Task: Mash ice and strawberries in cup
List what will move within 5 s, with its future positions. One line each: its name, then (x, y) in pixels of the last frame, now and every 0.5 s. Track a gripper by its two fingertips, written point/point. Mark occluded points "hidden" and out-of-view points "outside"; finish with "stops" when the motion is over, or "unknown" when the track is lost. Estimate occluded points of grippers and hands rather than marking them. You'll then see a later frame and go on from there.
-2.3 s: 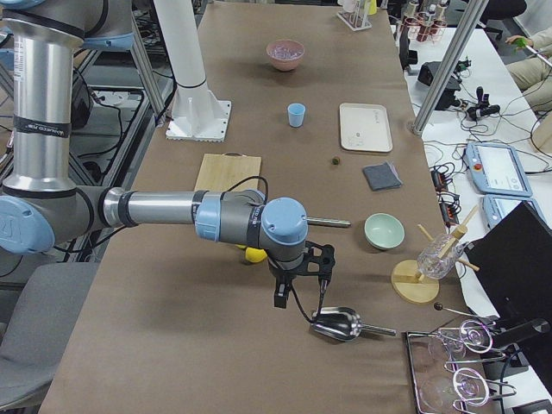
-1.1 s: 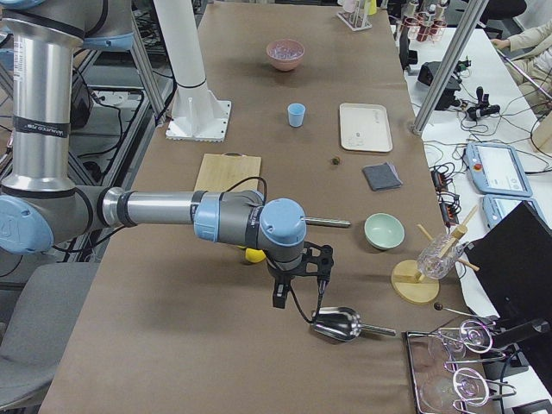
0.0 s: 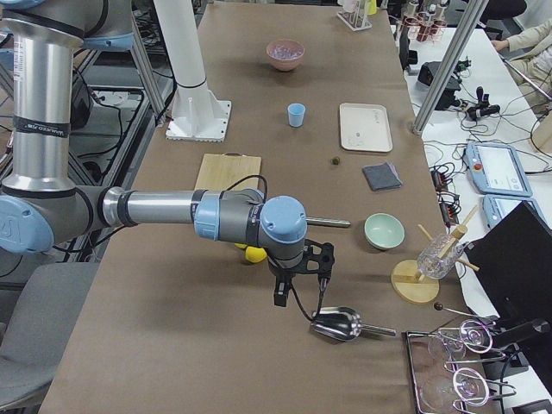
robot's left gripper: outside outside outside outside outside/(319, 4) (320, 15)/(315, 22) (307, 33)/(300, 39) (299, 48)/(290, 55) (298, 53)/(291, 59) stops

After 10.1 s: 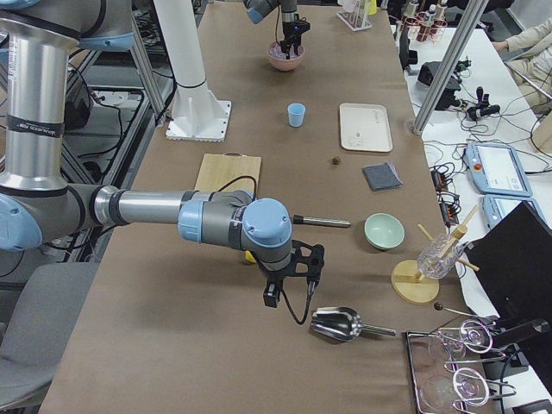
robot's left gripper: (296, 60)/(289, 64) (299, 54)/(292, 58) (300, 46)/(295, 49) (299, 47)/(298, 47) (299, 46)/(296, 48) (297, 47)/(289, 50) (292, 52)/(285, 55) (292, 54)/(285, 57) (293, 55)/(285, 59) stops

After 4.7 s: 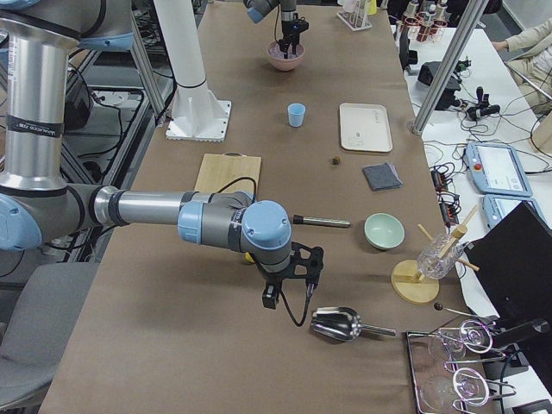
clear ice cube: (288, 56) (288, 56) (288, 56) (289, 56) (290, 56) (289, 56) (289, 56) (288, 54) (294, 47) (294, 61) (293, 80)
robot's left gripper: (294, 58)/(287, 63) (294, 58)/(286, 62) (294, 58)/(287, 62) (294, 58)/(288, 62) (293, 59)/(288, 62) (293, 59)/(287, 62) (291, 60)/(288, 62) (291, 58)/(288, 59) (296, 50)/(293, 51) (308, 55)/(304, 56) (300, 80)/(297, 80)

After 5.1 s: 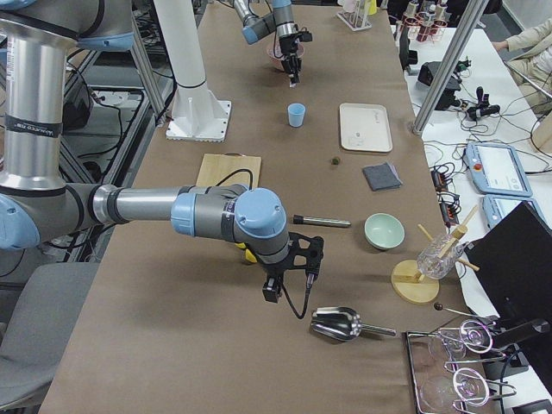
robot's left gripper: (297, 87)/(294, 88) (296, 103)/(294, 104) (302, 104)/(299, 105) (303, 105)/(298, 107) (308, 93)/(300, 97) (309, 57)/(301, 62) (302, 41)/(292, 46) (297, 40)/(285, 45) (294, 44)/(281, 49) (288, 46)/(275, 49) (286, 48)/(273, 51)

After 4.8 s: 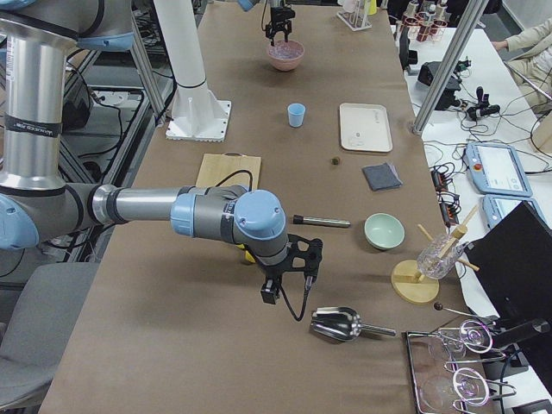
clear ice cube: (279, 50) (279, 50) (279, 50) (279, 50) (278, 49) (278, 48) (278, 47) (290, 45) (297, 58) (299, 79) (292, 96)
robot's left gripper: (287, 47)/(274, 50) (285, 49)/(274, 52) (285, 50)/(274, 53) (284, 52)/(273, 55) (283, 54)/(273, 56) (280, 54)/(277, 55) (280, 53)/(277, 54) (289, 49)/(285, 50) (305, 56)/(302, 56) (299, 85)/(296, 86) (293, 101)/(290, 102)

